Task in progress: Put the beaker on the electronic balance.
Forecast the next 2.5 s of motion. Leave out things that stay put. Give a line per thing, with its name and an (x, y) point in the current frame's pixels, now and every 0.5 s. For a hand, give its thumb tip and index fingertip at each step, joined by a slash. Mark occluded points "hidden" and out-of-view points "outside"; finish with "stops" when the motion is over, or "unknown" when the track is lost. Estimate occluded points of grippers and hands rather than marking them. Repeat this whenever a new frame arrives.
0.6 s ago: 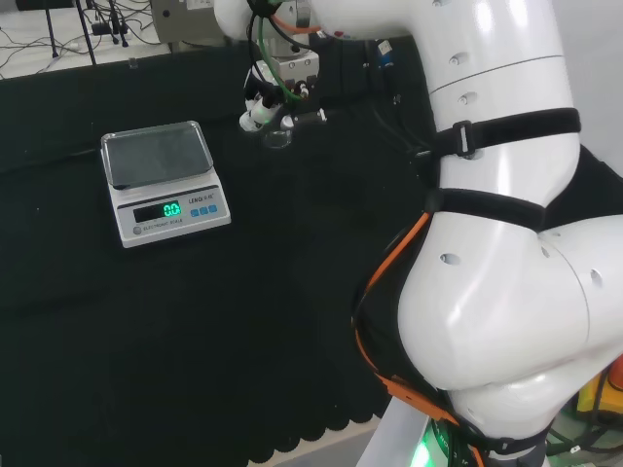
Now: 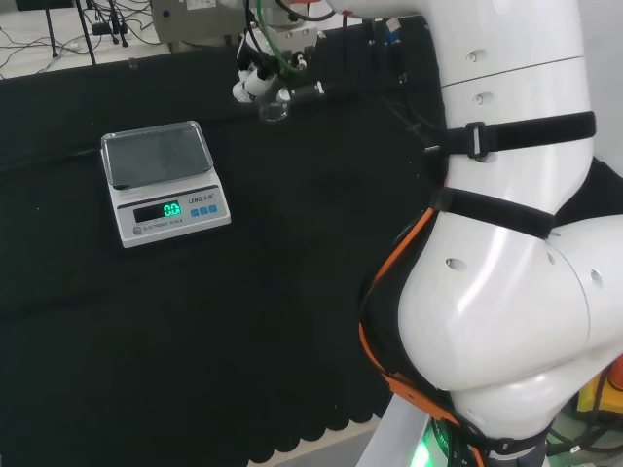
clear glass beaker: (272, 101) (237, 103) (202, 104) (169, 125) (151, 142) (148, 150)
white robot hand: (283, 95)/(251, 92) (253, 96)/(217, 94) (222, 97)/(182, 96) (193, 115)/(149, 117) (174, 128)/(132, 133) (168, 134)/(128, 141)

